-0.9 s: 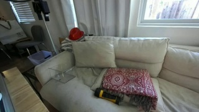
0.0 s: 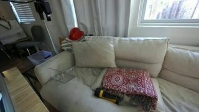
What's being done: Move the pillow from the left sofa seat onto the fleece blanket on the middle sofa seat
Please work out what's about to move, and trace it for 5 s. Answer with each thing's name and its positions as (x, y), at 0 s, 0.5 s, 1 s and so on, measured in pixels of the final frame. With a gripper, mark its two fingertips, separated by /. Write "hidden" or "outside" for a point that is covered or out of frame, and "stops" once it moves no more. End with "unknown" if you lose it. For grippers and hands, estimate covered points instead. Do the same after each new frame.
beige throw pillow: (94, 54) (94, 54) (94, 54) (94, 54) (94, 54) (94, 54) (94, 54) (94, 54) (94, 54) (96, 52) (97, 50)
gripper: (50, 21)/(44, 20) (63, 27)/(60, 24) (73, 34)/(73, 31) (74, 35)/(74, 32) (80, 39)/(81, 35) (85, 43)/(86, 39) (88, 44)/(89, 40) (90, 46)/(91, 44) (90, 45)/(91, 45) (91, 43)/(92, 42) (92, 38)/(92, 38)

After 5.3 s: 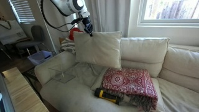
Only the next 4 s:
beige throw pillow: (98, 49) (99, 49) (101, 50) (111, 53) (120, 58) (122, 65) (124, 68) (124, 65) (124, 68)
gripper: (92, 36)/(92, 36) (92, 33)/(92, 33) (91, 35)/(92, 34) (102, 36)/(102, 36) (111, 40)/(111, 40) (114, 48)/(114, 48) (117, 50)/(117, 49) (117, 45)/(119, 42) (113, 31)/(117, 30)

